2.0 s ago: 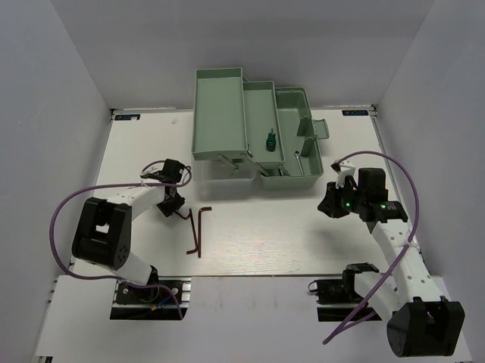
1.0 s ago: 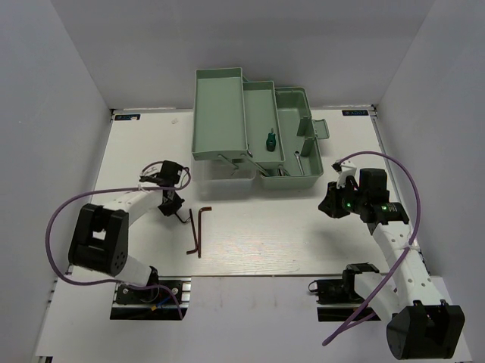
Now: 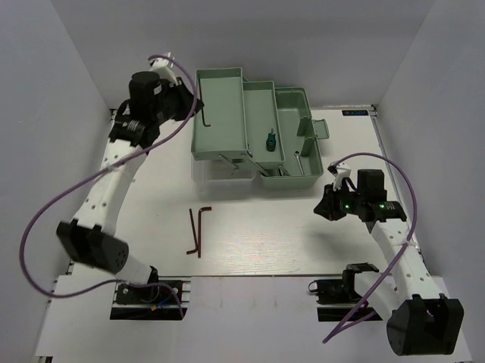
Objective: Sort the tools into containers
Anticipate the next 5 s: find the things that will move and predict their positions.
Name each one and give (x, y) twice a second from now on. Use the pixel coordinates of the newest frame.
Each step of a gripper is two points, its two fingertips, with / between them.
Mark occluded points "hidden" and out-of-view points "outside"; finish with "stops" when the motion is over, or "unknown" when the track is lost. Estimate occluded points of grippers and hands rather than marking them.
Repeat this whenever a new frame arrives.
small dark hex key: (203, 113) (213, 116) (213, 121) stops
large brown hex key: (201, 229) (201, 229) (201, 229) (201, 229) (201, 229) (201, 229) (207, 230) (212, 228) (219, 227) (234, 227) (224, 198)
robot's left gripper: (201, 103)/(201, 103) (209, 112)/(222, 110) (188, 124)/(188, 124) (144, 201)/(160, 196) (138, 208)/(155, 203) (138, 209)/(154, 204) (138, 209)/(154, 204) (151, 214)/(166, 208) (160, 220)/(173, 214) (168, 221)/(182, 215) (175, 223)/(187, 218)
robot's right gripper: (315, 209)/(315, 209) (303, 214)/(305, 213) (265, 215)/(265, 215) (201, 223)/(204, 218) (196, 226)/(201, 222) (196, 226)/(202, 223) (207, 230)/(211, 226) (213, 228)/(216, 226) (219, 228)/(219, 228) (233, 232)/(233, 232) (223, 197)/(223, 197)

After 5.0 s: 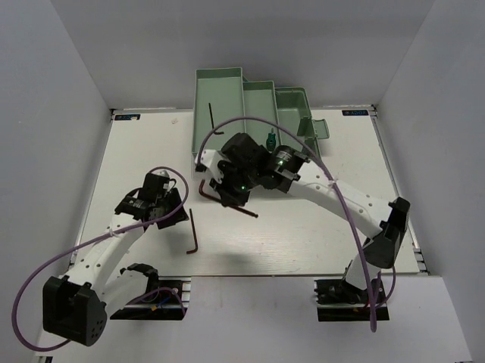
small dark hex key: (213, 121) (213, 121) (213, 121) (205, 122) (204, 123) (204, 123) hidden (204, 123) stops
large brown hex key: (224, 201) (218, 131) (222, 125) (227, 124) (228, 124) (228, 124) hidden (228, 124) stops
medium brown hex key: (193, 234) (193, 234) (193, 234) (193, 234) (194, 234) (201, 232) (226, 180) (229, 128) (220, 114) (213, 119) (212, 120)
robot's left gripper: (175, 222)/(187, 218) (182, 221)/(193, 217) (186, 224)/(199, 221) (188, 228)/(199, 226) (195, 227)/(197, 226) (200, 229)/(201, 229) (231, 176)/(233, 176) (234, 112)/(235, 112) (215, 108)/(225, 107) (200, 117)/(224, 116) (171, 169)/(174, 169)
robot's right gripper: (224, 202)/(224, 202) (215, 124)/(215, 124) (216, 116)/(223, 110) (246, 115)/(259, 108) (281, 154)/(294, 149) (295, 164)/(316, 158) (318, 182)/(318, 182) (317, 194)/(317, 194) (314, 196)/(323, 193) (315, 197)/(330, 193) (308, 203)/(311, 201)

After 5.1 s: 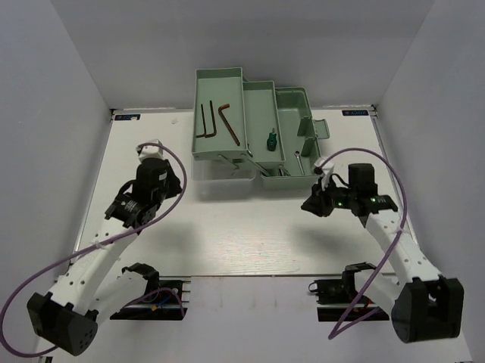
small dark hex key: (203, 123) (203, 123) (203, 123) (204, 123) (201, 130) (214, 122) (222, 122) (226, 123) (235, 123) (251, 121) (261, 125)
large brown hex key: (228, 124) (228, 124) (228, 124) (229, 124) (227, 129) (241, 123) (250, 122) (254, 123) (262, 123) (276, 121) (288, 128)
medium brown hex key: (212, 120) (212, 120) (212, 120) (213, 121) (210, 127) (224, 121) (232, 119) (236, 121) (243, 121) (259, 120) (269, 124)
green toolbox with clear lid: (256, 132) (256, 132) (256, 132) (257, 132) (255, 135) (254, 133) (254, 132) (255, 132) (259, 130) (268, 125) (278, 127)
robot's left gripper: (172, 181)/(178, 179) (151, 203)/(175, 194) (147, 212)/(170, 200) (166, 233)/(184, 219) (195, 225)/(205, 211) (204, 222)/(204, 222) (208, 187)/(209, 184) (208, 172)/(209, 170) (210, 157)/(212, 155) (219, 128)/(220, 126) (240, 122)/(241, 119)
robot's right gripper: (301, 206)/(303, 203) (239, 194)/(240, 173) (211, 194)/(209, 173) (211, 185)/(211, 185) (213, 190)/(213, 190) (208, 178)/(208, 178) (215, 177)/(215, 177) (213, 180)/(216, 153) (279, 129)/(279, 129) (340, 145)/(340, 145) (315, 170)/(315, 170)

